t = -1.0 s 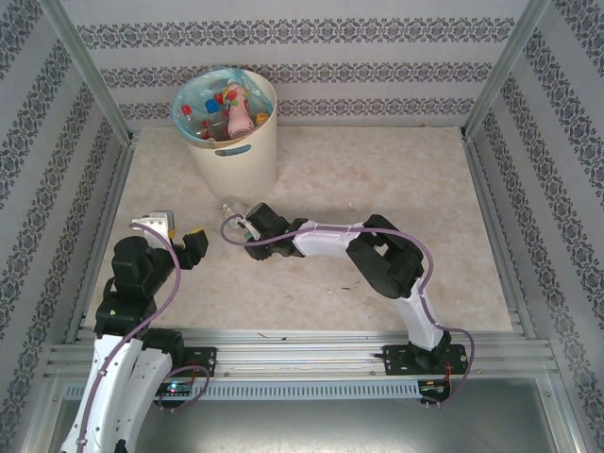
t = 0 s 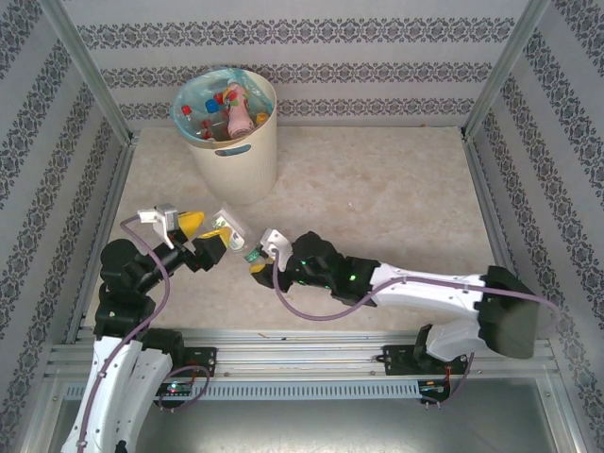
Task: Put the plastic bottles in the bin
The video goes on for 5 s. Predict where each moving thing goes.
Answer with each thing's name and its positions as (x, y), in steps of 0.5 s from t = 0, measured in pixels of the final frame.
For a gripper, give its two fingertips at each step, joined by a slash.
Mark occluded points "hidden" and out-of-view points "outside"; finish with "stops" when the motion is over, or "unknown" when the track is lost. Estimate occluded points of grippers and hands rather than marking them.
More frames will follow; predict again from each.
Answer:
clear plastic bottle with green cap: (235, 234) (245, 233) (243, 236) (239, 237) (221, 190) (198, 125) (203, 116) (210, 111) (217, 119) stops
robot's left gripper: (205, 215)/(228, 229) (222, 203)/(226, 223) (225, 208)/(224, 228) (227, 213)/(228, 229) (216, 196)/(222, 208) (169, 95)/(188, 98) (179, 82)/(200, 82) (192, 85)/(210, 84) (201, 103)/(218, 101) (209, 106)/(226, 103) (209, 109)/(228, 106)
robot's right gripper: (252, 268)/(258, 256) (265, 264)/(270, 250) (262, 271)/(266, 257) (257, 272)/(262, 258) (257, 264)/(278, 228) (294, 236)/(326, 209) (315, 226)/(350, 204) (313, 228)/(347, 207) (308, 228)/(343, 209) stops

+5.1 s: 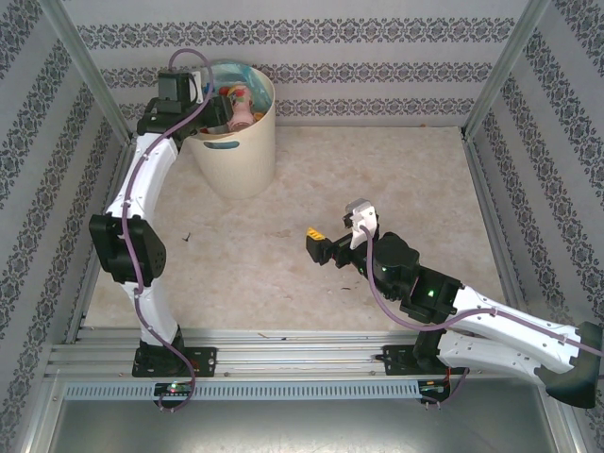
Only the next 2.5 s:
robot's left gripper: (205, 111)/(227, 107) (188, 84)/(206, 81) (193, 114)/(208, 112) (166, 216)/(184, 212) (180, 224)/(206, 224) (170, 213)/(202, 210)
robot's right gripper: (310, 229)/(344, 211) (308, 230)/(342, 212) (308, 221)/(343, 206) (385, 194)/(423, 194) (391, 230)/(424, 229) (390, 215)/(422, 215)

